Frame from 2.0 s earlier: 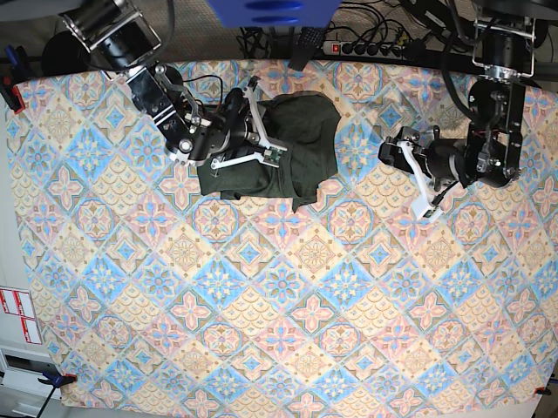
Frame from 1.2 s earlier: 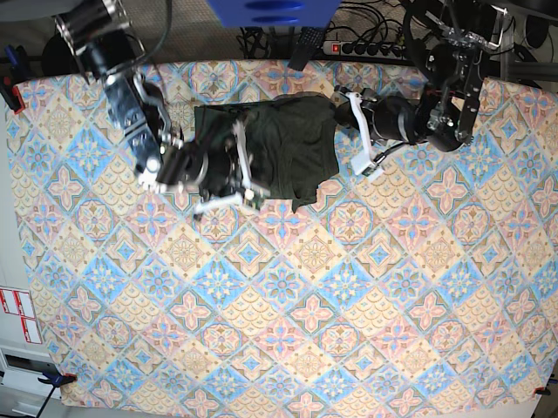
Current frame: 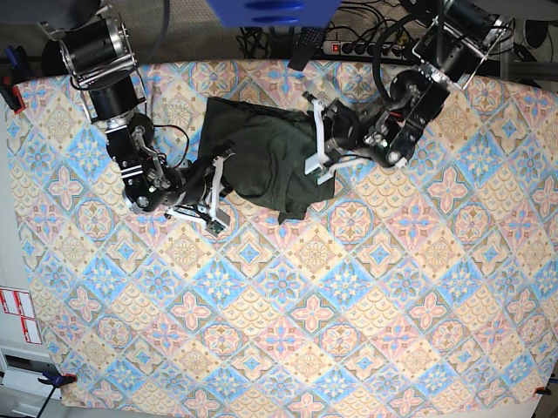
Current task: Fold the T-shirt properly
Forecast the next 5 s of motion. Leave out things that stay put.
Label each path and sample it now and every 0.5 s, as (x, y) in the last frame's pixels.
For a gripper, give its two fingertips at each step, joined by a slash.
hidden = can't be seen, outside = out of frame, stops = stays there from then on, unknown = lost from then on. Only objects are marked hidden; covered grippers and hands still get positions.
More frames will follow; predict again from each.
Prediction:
dark green T-shirt: (266, 157) (258, 155) (245, 154) (245, 157) (247, 159) (242, 162) (235, 167) (209, 174) (153, 185) (130, 188) (129, 188)
robot's left gripper: (317, 115)/(316, 114) (309, 154)/(308, 153) (292, 174)/(291, 174) (284, 194)/(283, 194) (385, 211)/(384, 211) (414, 187)/(413, 187) (414, 188)/(413, 188) (414, 188)/(413, 188) (409, 190)/(408, 190) stops
robot's right gripper: (222, 171)/(221, 172) (211, 142)/(210, 143) (192, 122)/(191, 123) (187, 138)/(186, 139) (238, 142)/(237, 144) (282, 157)/(281, 159) (272, 138)/(271, 139) (228, 156)/(227, 157) (168, 169)/(167, 170) (145, 181)/(144, 181) (175, 185)/(174, 186)

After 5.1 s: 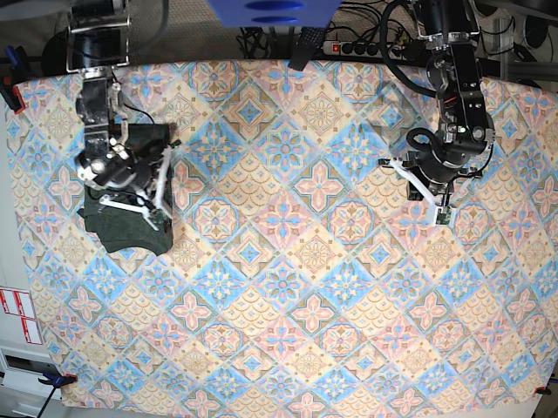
robot's left gripper: (407, 190)/(406, 189) (407, 190)/(406, 190) (407, 189)/(406, 189) (407, 188)/(406, 188) (404, 188)/(403, 188) (442, 166)/(440, 166) (487, 94)/(486, 94) (474, 25)/(474, 25) outside outside (362, 13)/(361, 13)
robot's right gripper: (157, 180)/(156, 181) (134, 156)/(133, 157) (141, 156)/(140, 157) (147, 141)/(146, 141) (147, 129)/(146, 130) (109, 113)/(108, 114) (85, 48)/(83, 48) outside outside outside outside

